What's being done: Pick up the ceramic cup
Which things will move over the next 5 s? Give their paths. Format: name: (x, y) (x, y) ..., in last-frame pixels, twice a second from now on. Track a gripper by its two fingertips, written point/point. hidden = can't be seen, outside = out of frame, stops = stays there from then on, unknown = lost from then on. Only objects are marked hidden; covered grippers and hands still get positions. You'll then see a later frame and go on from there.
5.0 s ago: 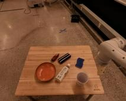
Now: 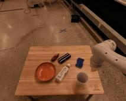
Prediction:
robot's right gripper: (91, 72)/(88, 65) (89, 74)/(87, 66) (87, 76)/(85, 68) (87, 74)/(85, 67) (87, 75)/(85, 67) (87, 75)/(85, 67) (87, 75)/(84, 67) (88, 75)/(85, 67) (87, 76)/(83, 68) stops

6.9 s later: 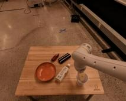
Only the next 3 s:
robot's right gripper: (80, 78)/(74, 65) (81, 77)/(74, 64) (82, 78)/(76, 66) (79, 76)/(77, 72) (80, 78)/(77, 73) (80, 76)/(77, 72) (79, 74)/(76, 69)

